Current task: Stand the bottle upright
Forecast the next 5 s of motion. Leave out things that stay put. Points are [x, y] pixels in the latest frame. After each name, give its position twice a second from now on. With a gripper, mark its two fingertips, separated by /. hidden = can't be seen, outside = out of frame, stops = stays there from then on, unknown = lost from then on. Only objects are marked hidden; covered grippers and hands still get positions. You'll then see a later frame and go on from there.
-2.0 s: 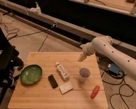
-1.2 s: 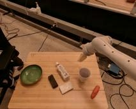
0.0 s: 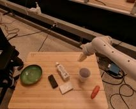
robot's right gripper: [79, 61]/[82, 48] [79, 60]/[81, 47] [76, 59]/[72, 47] [70, 57]/[63, 46] [69, 56]/[62, 46] [69, 58]/[59, 48] [70, 58]/[59, 49] [70, 56]/[58, 49] [69, 59]/[56, 53] [66, 64]/[54, 58] [66, 65]/[54, 59]

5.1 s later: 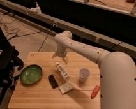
robot's right gripper: [66, 65]/[54, 59] [66, 65]/[53, 62] [67, 65]/[53, 62] [68, 64]/[55, 63] [65, 65]/[52, 64] [63, 65]/[50, 65] [63, 65]/[50, 64] [65, 65]/[52, 64] [64, 67]/[51, 67] stops

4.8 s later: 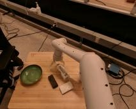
white labeled bottle: [63, 72] [63, 72] [60, 74] [60, 73] [61, 71] [62, 67] [63, 64] [60, 62] [59, 64] [60, 65] [61, 65]
robot's right gripper: [63, 66]/[51, 68] [63, 66]/[52, 67] [59, 68]/[55, 68] [58, 67]/[57, 67] [60, 63]/[59, 63] [63, 60]/[62, 60] [65, 56]/[64, 56] [63, 54]/[63, 54] [61, 55]/[60, 55] [61, 56]/[61, 56] [62, 56]/[62, 56]

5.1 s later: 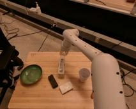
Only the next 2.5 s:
white labeled bottle: [62, 66] [62, 61] [62, 57] [62, 57] [61, 57] [61, 58]
robot's right gripper: [63, 56]/[62, 56] [64, 53]/[63, 53] [65, 49]/[64, 49] [64, 47]/[64, 47] [64, 48]/[63, 48] [65, 49]/[64, 48]

